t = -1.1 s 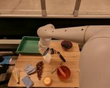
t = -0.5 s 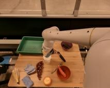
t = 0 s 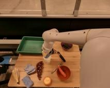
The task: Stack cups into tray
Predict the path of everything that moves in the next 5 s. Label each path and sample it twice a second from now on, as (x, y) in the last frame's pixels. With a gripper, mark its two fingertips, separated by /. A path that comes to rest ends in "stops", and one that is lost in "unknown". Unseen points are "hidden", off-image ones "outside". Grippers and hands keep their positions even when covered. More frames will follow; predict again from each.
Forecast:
blue-gray sponge: (49, 55) (48, 56) (48, 57) (46, 58) stops
robot's right gripper: (46, 56)/(47, 55) (44, 58)/(49, 54) (42, 59)/(49, 54) (42, 59)/(48, 53) (43, 58)/(50, 51) (43, 58)/(51, 52) (44, 58)/(51, 52) (48, 57)/(55, 50) (50, 57)/(57, 52) (48, 58)/(56, 52) (48, 58)/(52, 55)

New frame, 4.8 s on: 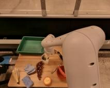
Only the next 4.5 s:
white paper cup: (45, 59) (45, 59) (46, 57) (46, 52) (46, 47) (46, 42) (41, 41) (40, 44) (39, 46) (39, 48)
blue-gray sponge: (45, 58) (45, 58) (46, 56) (46, 51) (46, 46) (46, 41) (41, 40) (39, 43) (38, 46) (38, 47)
robot's right gripper: (48, 58)/(54, 54) (49, 57)/(50, 56) (50, 55)/(50, 54) (52, 48)/(53, 48) (54, 44)/(55, 43) (50, 40)/(50, 40) (45, 39)/(45, 39) (43, 41)/(43, 41) (40, 46)/(43, 43) (38, 47)/(45, 43)

